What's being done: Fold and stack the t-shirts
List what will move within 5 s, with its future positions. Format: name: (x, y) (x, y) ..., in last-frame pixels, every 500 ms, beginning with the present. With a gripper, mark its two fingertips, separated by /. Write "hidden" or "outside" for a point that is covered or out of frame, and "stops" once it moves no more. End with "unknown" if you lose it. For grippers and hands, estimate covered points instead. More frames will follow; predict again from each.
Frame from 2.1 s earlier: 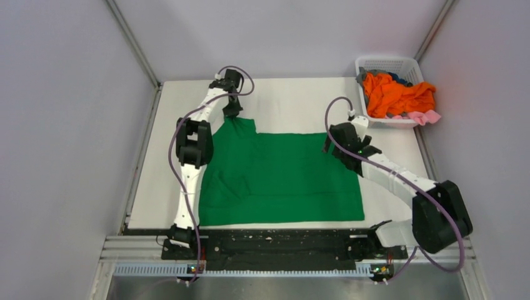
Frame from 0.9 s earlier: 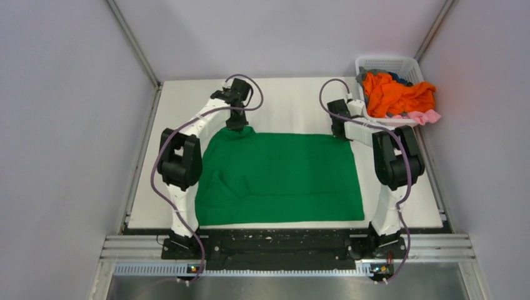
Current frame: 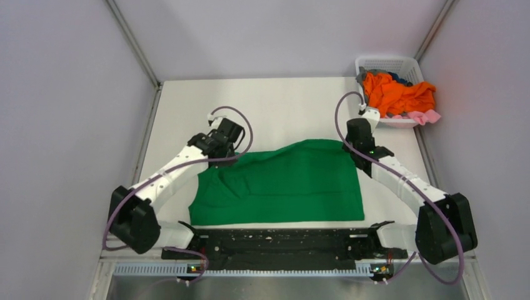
green t-shirt: (280, 185) (278, 190) (278, 190) (278, 190) (278, 190) (278, 190) (277, 185) (281, 166) (289, 147) stops
robot's left gripper: (227, 162)/(227, 162) (224, 191)/(224, 191) (223, 203)/(246, 198) (239, 190)/(262, 185) (259, 208)/(282, 211) (235, 184)/(258, 179) (229, 172)/(248, 163) (270, 107)/(285, 97) (292, 100)/(302, 90) (270, 99)/(287, 92) (240, 189)/(260, 182)
robot's right gripper: (350, 141)/(350, 141) (356, 151)/(356, 151) (354, 153)/(377, 164) (337, 158)/(360, 165) (337, 158)/(359, 164) (322, 161)/(343, 164) (308, 174)/(330, 174) (293, 206)/(313, 201) (280, 196)/(299, 189) (290, 195)/(302, 192) (299, 201)/(306, 199)

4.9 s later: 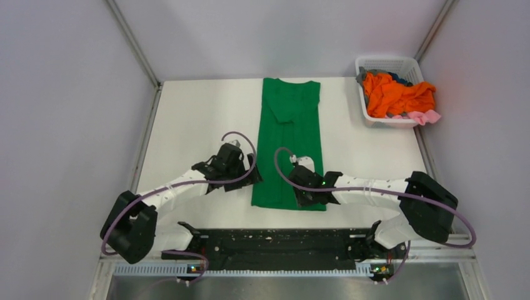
green t-shirt: (289, 146) (289, 146) (287, 147) (287, 147) (286, 148) (286, 149) (286, 151) (286, 152) (287, 136) (287, 132) (287, 129)
robot's left gripper: (242, 185)/(262, 179) (240, 200)/(260, 193) (250, 199)/(258, 196) (255, 201)/(255, 201) (255, 202)/(255, 202) (254, 203)/(254, 203) (254, 206)/(254, 206) (263, 204)/(263, 204) (267, 151)/(267, 151) (266, 133)/(266, 133) (262, 131)/(265, 129)
robot's right gripper: (299, 201)/(306, 199) (302, 200)/(303, 199) (296, 198)/(296, 198) (287, 195)/(287, 195) (270, 200)/(286, 195) (300, 205)/(318, 203) (307, 215)/(308, 215) (304, 205)/(304, 205) (310, 160)/(310, 160) (312, 141)/(312, 141) (308, 134)/(313, 135)

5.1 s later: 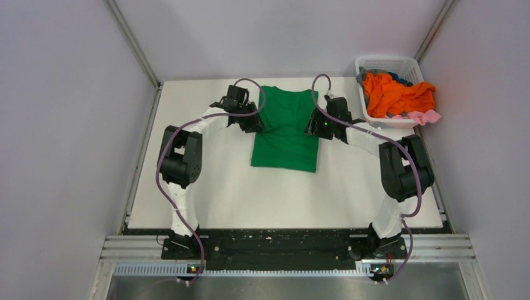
green t-shirt: (287, 129) (287, 129) (287, 130) (287, 132) (283, 146) (281, 151) (279, 148) (279, 143) (280, 143) (280, 143) (262, 135)
robot's left gripper: (260, 130)/(265, 128) (244, 156)/(261, 148) (250, 165)/(260, 160) (257, 163)/(257, 163) (254, 188)/(254, 188) (248, 173)/(248, 173) (242, 137)/(242, 137) (251, 118)/(251, 118) (241, 118)/(258, 110) (253, 139)/(260, 136) (237, 128)/(237, 128)
robot's right gripper: (305, 132)/(315, 134) (307, 148)/(323, 151) (307, 166)/(318, 170) (310, 170)/(312, 170) (314, 187)/(314, 187) (310, 173)/(310, 173) (311, 147)/(311, 147) (312, 131)/(312, 131) (312, 116)/(326, 124) (315, 136)/(332, 142) (321, 138)/(339, 143)

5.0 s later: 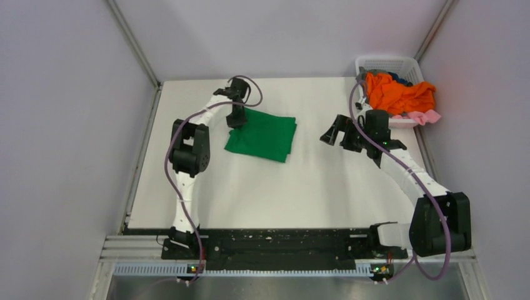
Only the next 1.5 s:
green t-shirt: (262, 135) (207, 110) (198, 104) (197, 104)
robot's left gripper: (237, 129)/(237, 129) (175, 106)/(175, 106) (156, 95)/(171, 90) (171, 95)/(192, 88)
robot's right gripper: (321, 138)/(339, 143) (326, 136)/(346, 140) (327, 138)/(347, 142) (335, 140)/(356, 145)

